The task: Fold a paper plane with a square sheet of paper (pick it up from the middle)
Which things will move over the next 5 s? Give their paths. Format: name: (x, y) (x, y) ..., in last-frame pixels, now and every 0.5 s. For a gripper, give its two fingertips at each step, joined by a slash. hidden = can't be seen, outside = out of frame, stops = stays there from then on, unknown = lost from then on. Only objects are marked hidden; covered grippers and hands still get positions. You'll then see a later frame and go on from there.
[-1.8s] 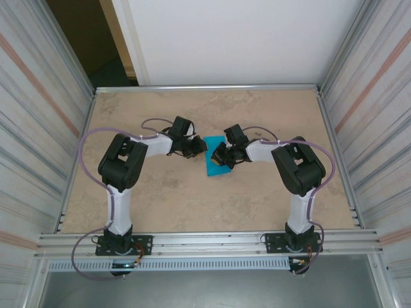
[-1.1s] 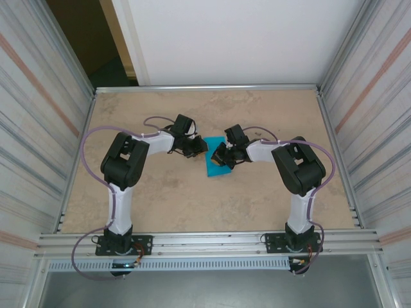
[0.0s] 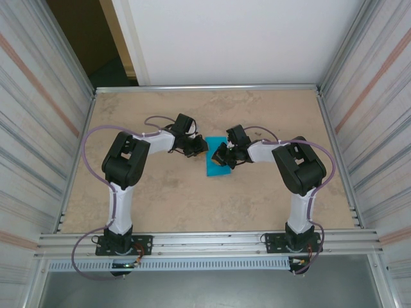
robot's left gripper: (206, 152)/(208, 151) (206, 152)/(208, 151) (198, 138)/(201, 136) (210, 151)/(210, 151) (210, 158)/(211, 158) (209, 158)/(210, 158) (209, 158)/(209, 158) (208, 159)/(209, 158) (210, 153)/(210, 153) (217, 163)/(217, 163) (216, 169)/(217, 169)
robot's right gripper: (213, 160)/(213, 160) (212, 159)/(213, 160) (209, 155)/(213, 160) (213, 160)/(214, 160) (214, 160)/(214, 160) (214, 160)/(214, 160) (219, 153)/(219, 153) (216, 159)/(216, 159) stops

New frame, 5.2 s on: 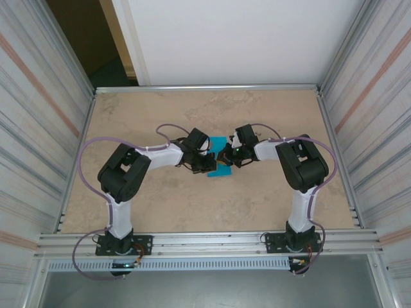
robot's left gripper: (216, 170)/(216, 170) (215, 170)/(216, 170) (215, 171)/(215, 170) (213, 172)/(214, 171) (208, 177)/(208, 177) (210, 170)/(210, 170) stops

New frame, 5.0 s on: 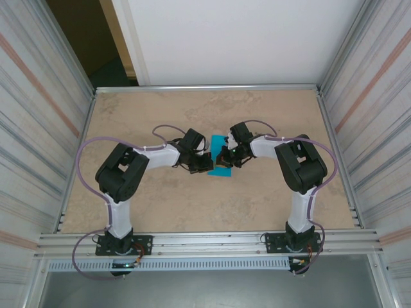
robot's left gripper: (213, 169)/(213, 169) (211, 170)/(212, 170) (215, 164)/(215, 164) (215, 164)/(215, 163) (215, 164)/(215, 164) (213, 154)/(216, 153) (213, 155)/(216, 154) stops
robot's right gripper: (217, 164)/(217, 164) (222, 160)/(222, 160) (225, 157)/(225, 157) (226, 157)/(226, 157) (235, 148)/(237, 149) (229, 152)/(235, 158) (223, 152)/(229, 158) (223, 156)/(228, 161) (222, 158)/(225, 161) (221, 156)/(224, 159) (217, 159)/(219, 161)

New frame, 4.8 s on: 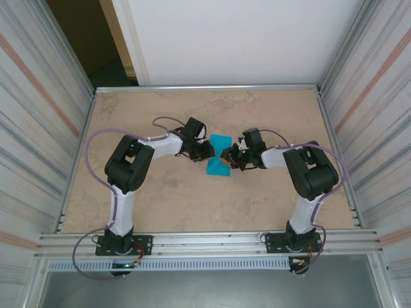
folded blue paper: (220, 155) (220, 155) (220, 154) (224, 145) (222, 125) (222, 124) (221, 123) (217, 125) (198, 132) (184, 130) (199, 149)
robot's left gripper: (211, 157)/(214, 156) (211, 157)/(214, 156) (206, 148)/(210, 145) (194, 149)/(202, 141) (210, 142)/(218, 134) (214, 136)/(219, 131) (215, 134)/(218, 131) (215, 134)/(215, 133) (197, 138)/(197, 138) (185, 141)/(186, 141) (204, 154)/(210, 156)
robot's right gripper: (219, 157)/(222, 160) (217, 160)/(218, 162) (218, 160)/(219, 161) (223, 147)/(223, 147) (222, 129)/(222, 130) (221, 128)/(221, 129) (222, 127)/(222, 128) (225, 124)/(227, 130) (245, 125)/(253, 133) (251, 129)/(260, 137) (255, 133)/(264, 141)

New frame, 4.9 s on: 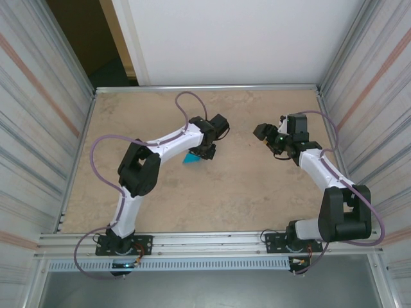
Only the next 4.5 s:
folded blue paper: (198, 149) (199, 148) (199, 148) (200, 150) (209, 157) stops
robot's left gripper: (199, 153)/(203, 155) (202, 153)/(213, 152) (161, 160)/(178, 150) (160, 159)/(177, 149) (171, 163)/(186, 153) (185, 167)/(197, 160) (193, 169)/(200, 165) (195, 172)/(201, 169) (198, 169)/(204, 166) (200, 161)/(205, 159)
robot's right gripper: (255, 132)/(264, 140) (246, 137)/(255, 144) (197, 152)/(204, 154) (194, 161)/(202, 162) (208, 164)/(216, 164) (212, 157)/(218, 159) stops

